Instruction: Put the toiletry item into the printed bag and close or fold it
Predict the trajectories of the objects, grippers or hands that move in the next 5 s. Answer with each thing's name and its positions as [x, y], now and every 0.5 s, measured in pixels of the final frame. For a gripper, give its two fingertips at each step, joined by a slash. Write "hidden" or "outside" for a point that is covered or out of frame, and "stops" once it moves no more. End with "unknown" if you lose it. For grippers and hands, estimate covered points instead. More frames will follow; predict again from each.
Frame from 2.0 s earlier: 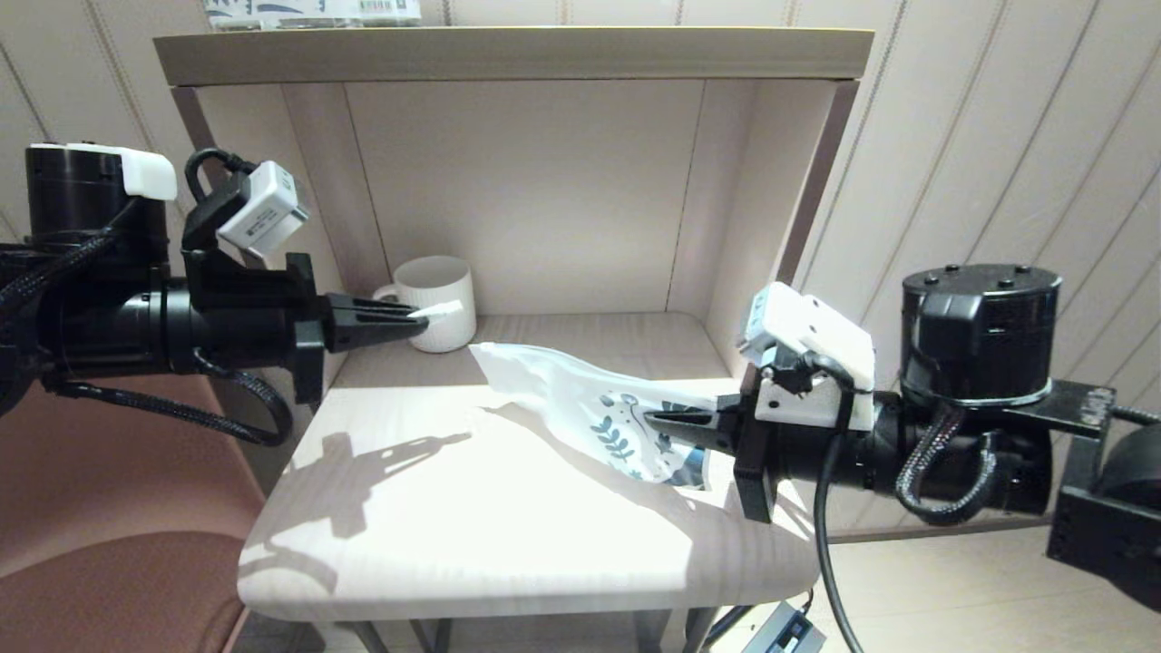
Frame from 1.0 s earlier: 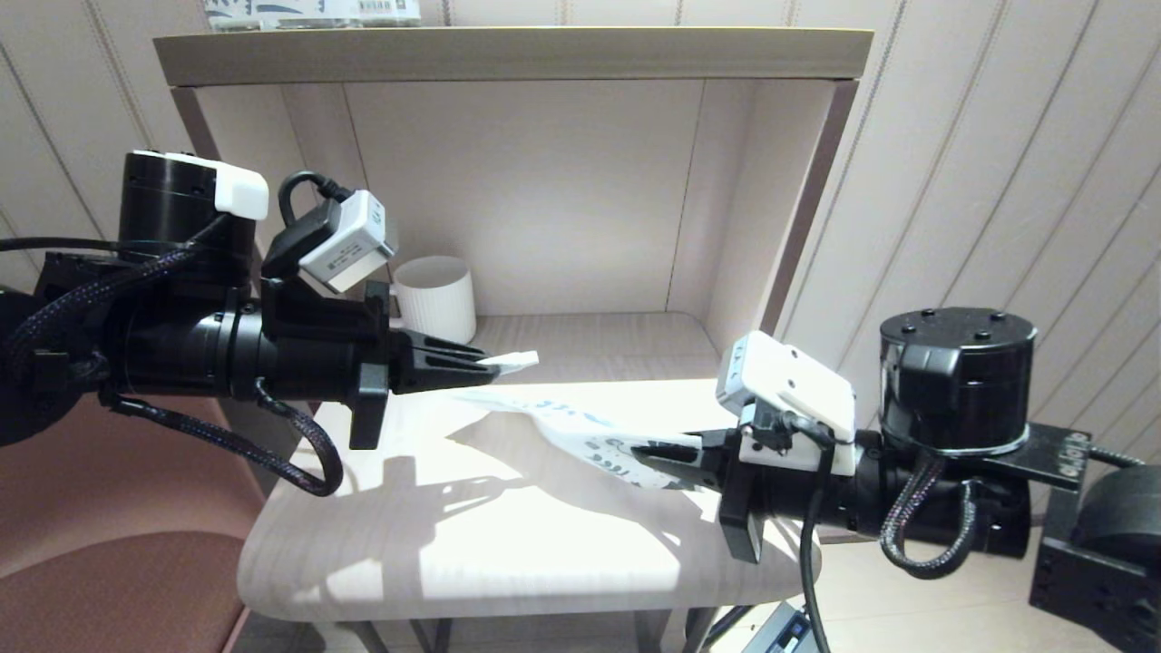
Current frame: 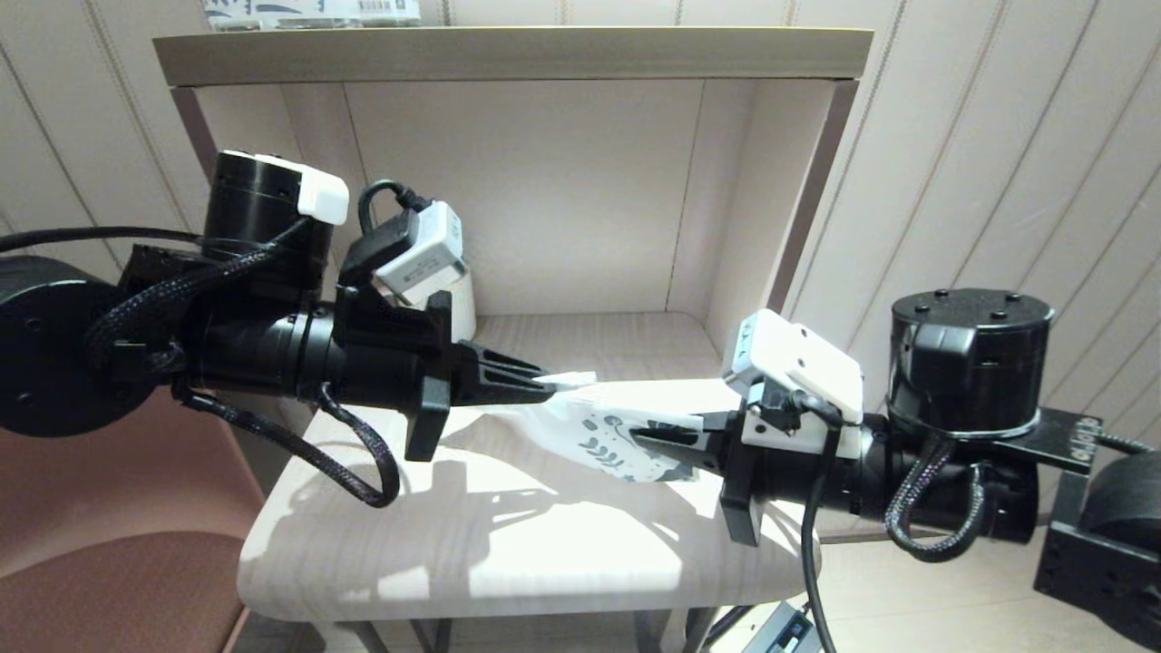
leaf-printed plastic bag: [595, 435] [587, 435] [579, 435] [572, 435] [577, 424] [577, 423] [577, 425] [575, 428] stops
slim white toiletry packet: [555, 381] [548, 371] [540, 361] [532, 354] [518, 388] [526, 400] [537, 405] [548, 422] [560, 439] [560, 422] [551, 408]
robot's left gripper: [554, 382]/[554, 384] [555, 407]/[556, 410] [560, 433]/[560, 435] [530, 352]/[531, 355] [513, 390]/[513, 393] [522, 402]/[523, 405] [532, 403]/[533, 406] [534, 415]/[534, 418] [551, 437]/[552, 440] [564, 431]/[565, 434] [543, 399]/[544, 402]

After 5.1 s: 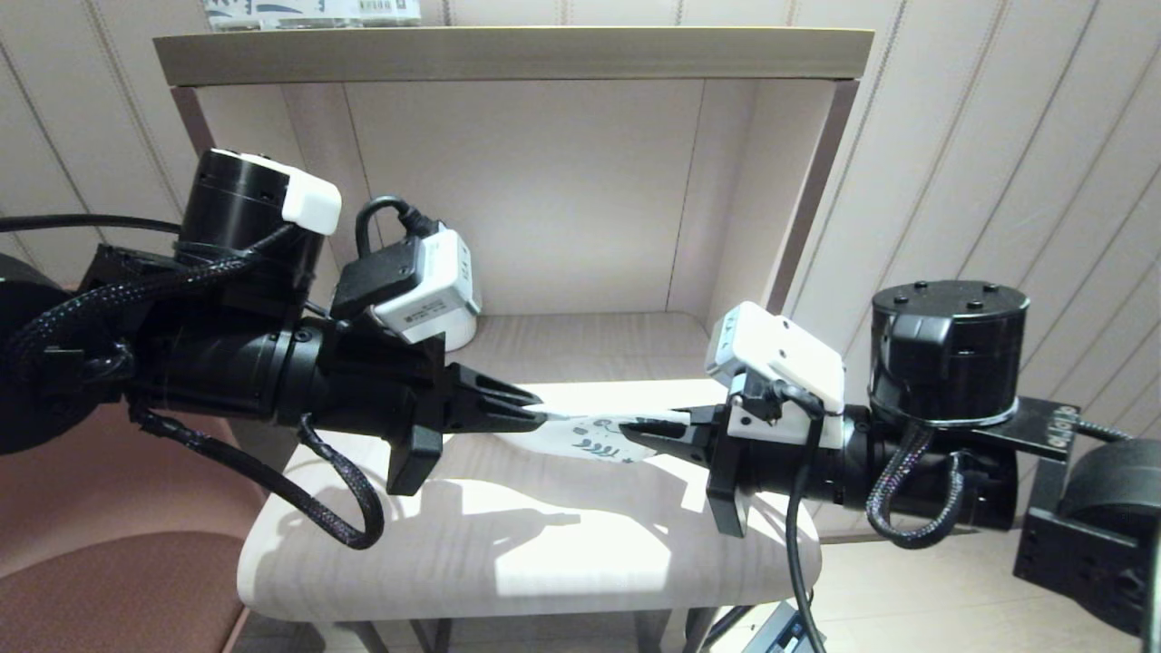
leaf-printed plastic bag: [568, 434] [566, 432] [569, 432] [576, 432] [584, 432] [591, 431] [597, 425] [604, 420] [613, 410] [619, 403] [617, 401]
slim white toiletry packet: [550, 410] [562, 433] [558, 405] [564, 417] [572, 436] [577, 451] [570, 448] [563, 445] [565, 447] [563, 444] [529, 421]
robot's left gripper: [545, 410]/[546, 413] [557, 434]/[557, 437] [554, 398]/[555, 401] [557, 426]/[558, 429] [565, 438]/[566, 441] [583, 449]/[583, 452] [553, 432]/[554, 434] [541, 460]/[541, 463] [566, 450]/[567, 453] [568, 455]/[569, 457] [520, 415]/[521, 417]
robot's right gripper: [624, 431]/[626, 427] [621, 435]/[623, 431] [621, 440]/[623, 436] [620, 438]/[621, 434] [609, 440]/[611, 436] [611, 445]/[612, 441] [651, 440]/[652, 437] [660, 452]/[661, 449] [676, 442]/[678, 439] stops

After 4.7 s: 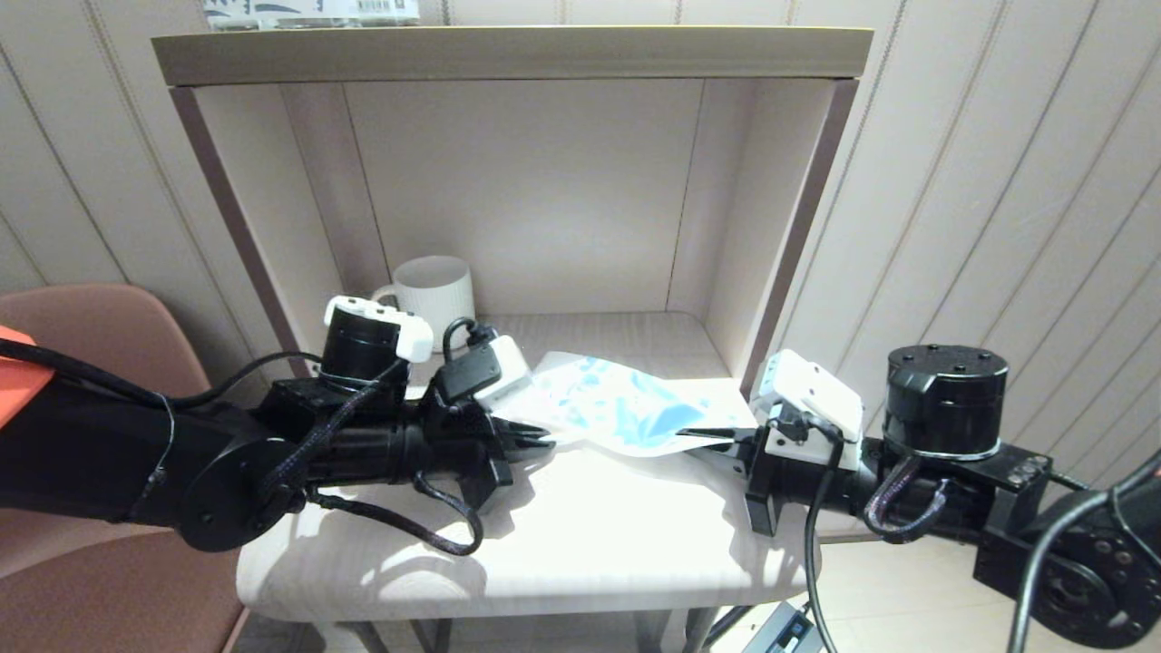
leaf-printed plastic bag: [617, 404] [617, 398] [625, 397] [630, 394] [623, 380] [598, 371] [593, 381] [585, 380] [574, 388] stops
slim white toiletry packet: [553, 437] [507, 406] [487, 403] [472, 401] stops
robot's left gripper: [554, 438]/[554, 440] [501, 405]/[502, 407] [481, 385]/[503, 425] [451, 337]/[489, 397] [425, 308]/[471, 382] [454, 313]/[489, 381] [458, 311]/[485, 386] [466, 297]/[491, 376] [471, 301]/[494, 375] [475, 307]/[492, 382] [479, 317]/[496, 389]
robot's right gripper: [678, 444]/[679, 441] [678, 440]/[680, 437] [684, 423]/[686, 420] [688, 406]/[689, 403] [701, 384]/[703, 382] [696, 375]/[698, 371] [688, 382]/[689, 379] [668, 400]/[669, 397] [649, 395]/[650, 392] stops

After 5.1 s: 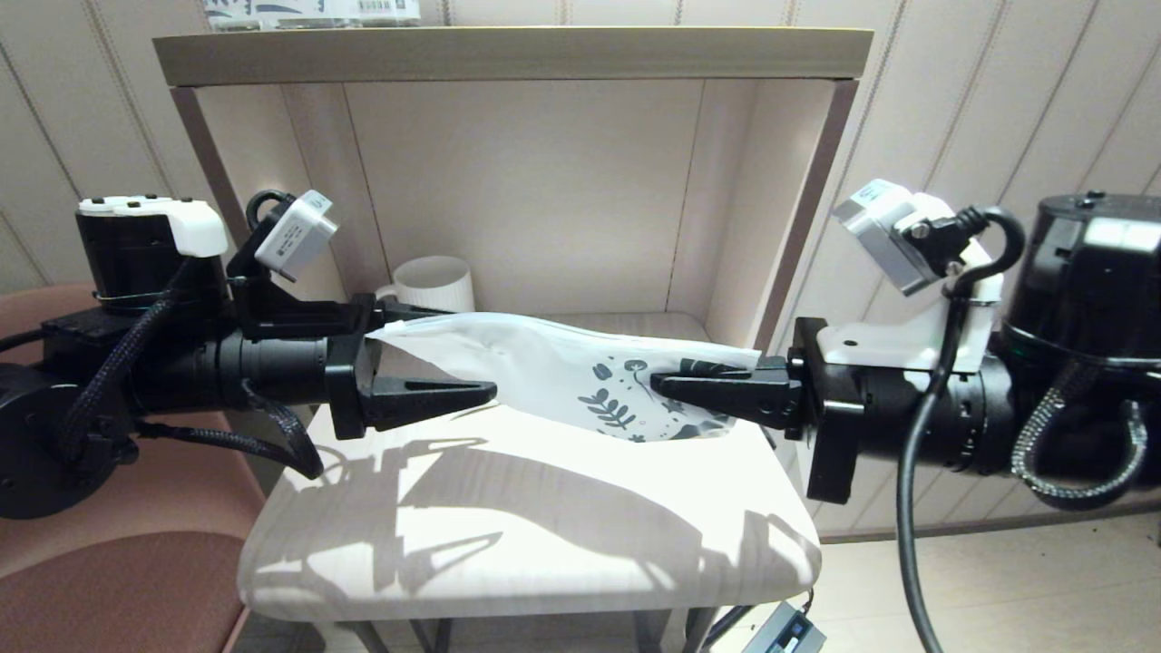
leaf-printed plastic bag: [575, 377] [572, 386] [565, 386] [538, 375] [521, 377] [526, 404] [521, 413] [522, 412] [527, 403] [533, 392] [554, 390]
robot's left gripper: [480, 319]/[496, 386] [486, 343]/[487, 346] [484, 344]/[485, 346] [490, 359]/[490, 361] [514, 385]/[514, 387] [527, 396]/[527, 398] [528, 401]/[529, 403] [527, 401]/[528, 403] [523, 394]/[523, 395] [521, 372]/[526, 416] [461, 350]/[470, 406]
robot's right gripper: [652, 386]/[654, 383] [652, 392]/[653, 389] [651, 396]/[653, 393] [601, 398]/[602, 395] [547, 378]/[548, 376] [516, 420]/[518, 417] [510, 439]/[511, 435] [516, 433]/[518, 430] [556, 424]/[557, 421] [562, 417]/[564, 414] [616, 410]/[618, 407]

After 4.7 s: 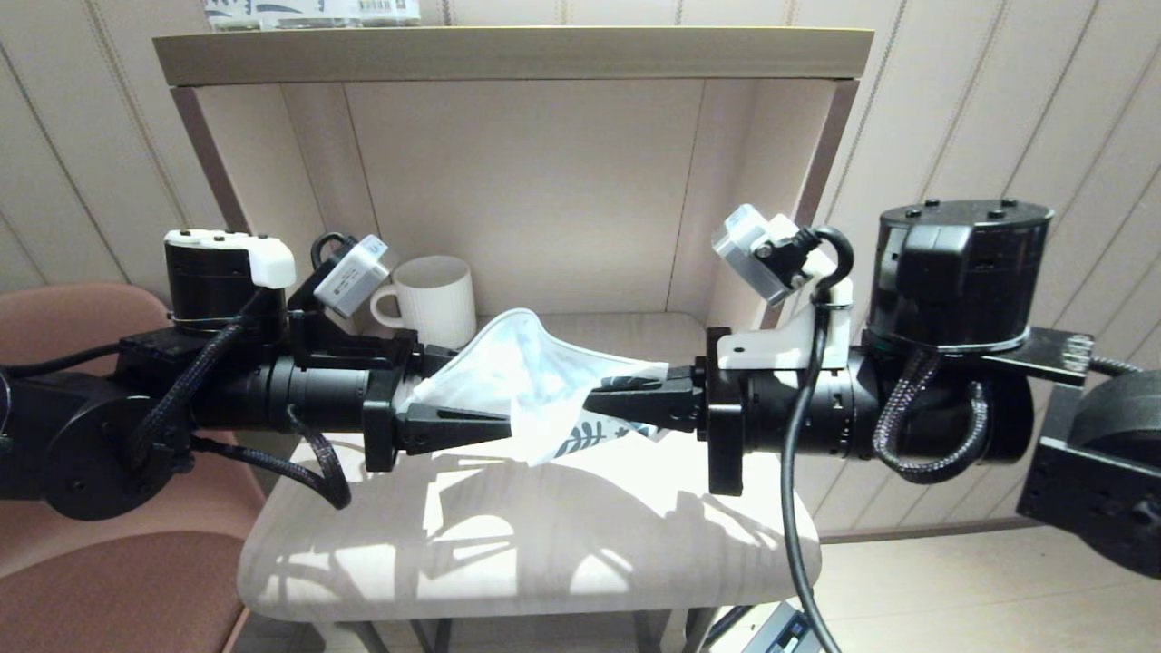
leaf-printed plastic bag: [535, 388] [563, 391] [593, 384] [619, 359] [624, 356] [626, 359] [628, 377] [630, 396] [630, 410] [625, 401] [619, 397]
slim white toiletry packet: hidden hidden [472, 401] [472, 401] [472, 401] [472, 401] [464, 362] [455, 319] [457, 284] [526, 292] [581, 301]
robot's left gripper: [515, 368]/[522, 420] [437, 341]/[445, 397] [436, 367]/[445, 433] [443, 368]/[462, 428] [443, 383]/[472, 439] [457, 390]/[483, 435] [470, 411]/[471, 414] [461, 396]/[463, 399] [432, 279]/[434, 282] [498, 254]/[500, 258] [566, 311]/[568, 316]
robot's right gripper: [576, 406]/[578, 403] [630, 417]/[631, 414] [669, 396]/[670, 393] [694, 368]/[695, 365] [700, 368]/[701, 366] [700, 370]/[701, 368] [700, 368]/[701, 366] [698, 387]/[699, 384] [703, 413]/[704, 410] [703, 397]/[705, 394] [691, 410]/[692, 406]

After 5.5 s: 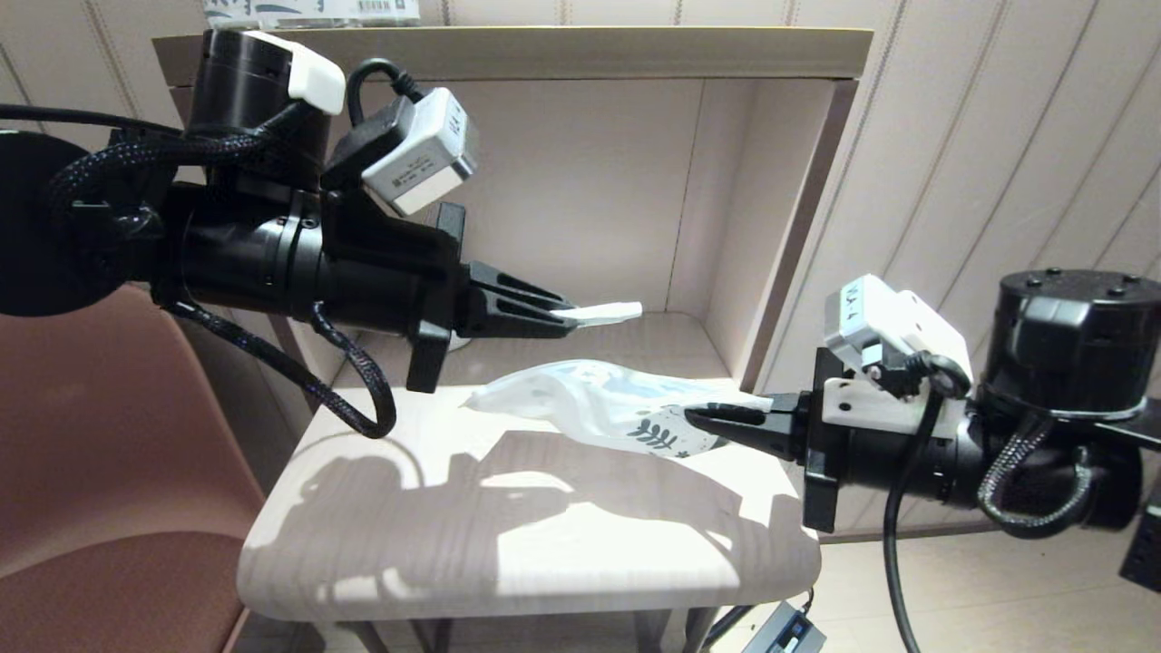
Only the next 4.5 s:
leaf-printed plastic bag: [613, 408] [611, 410] [609, 412] [610, 412] [625, 408] [645, 412] [644, 421] [618, 423] [601, 426] [596, 422]
slim white toiletry packet: [595, 314] [610, 341] [625, 368] [635, 387] [634, 387] [632, 383] [633, 379] [618, 396] [596, 407] [583, 402]
robot's left gripper: [575, 314]/[576, 320] [613, 374]/[613, 381] [617, 383]/[617, 390] [620, 385]/[620, 391] [612, 389]/[613, 395] [616, 370]/[617, 376] [621, 378]/[621, 384] [602, 394]/[602, 400] [581, 401]/[581, 407] [563, 391]/[563, 397]
robot's right gripper: [687, 420]/[688, 416] [683, 417]/[684, 414] [678, 420]/[679, 416] [678, 422]/[680, 418] [676, 424]/[677, 420] [669, 431]/[670, 428] [659, 446]/[660, 442] [658, 442]/[659, 438] [656, 443]/[657, 439] [649, 451]/[650, 447]

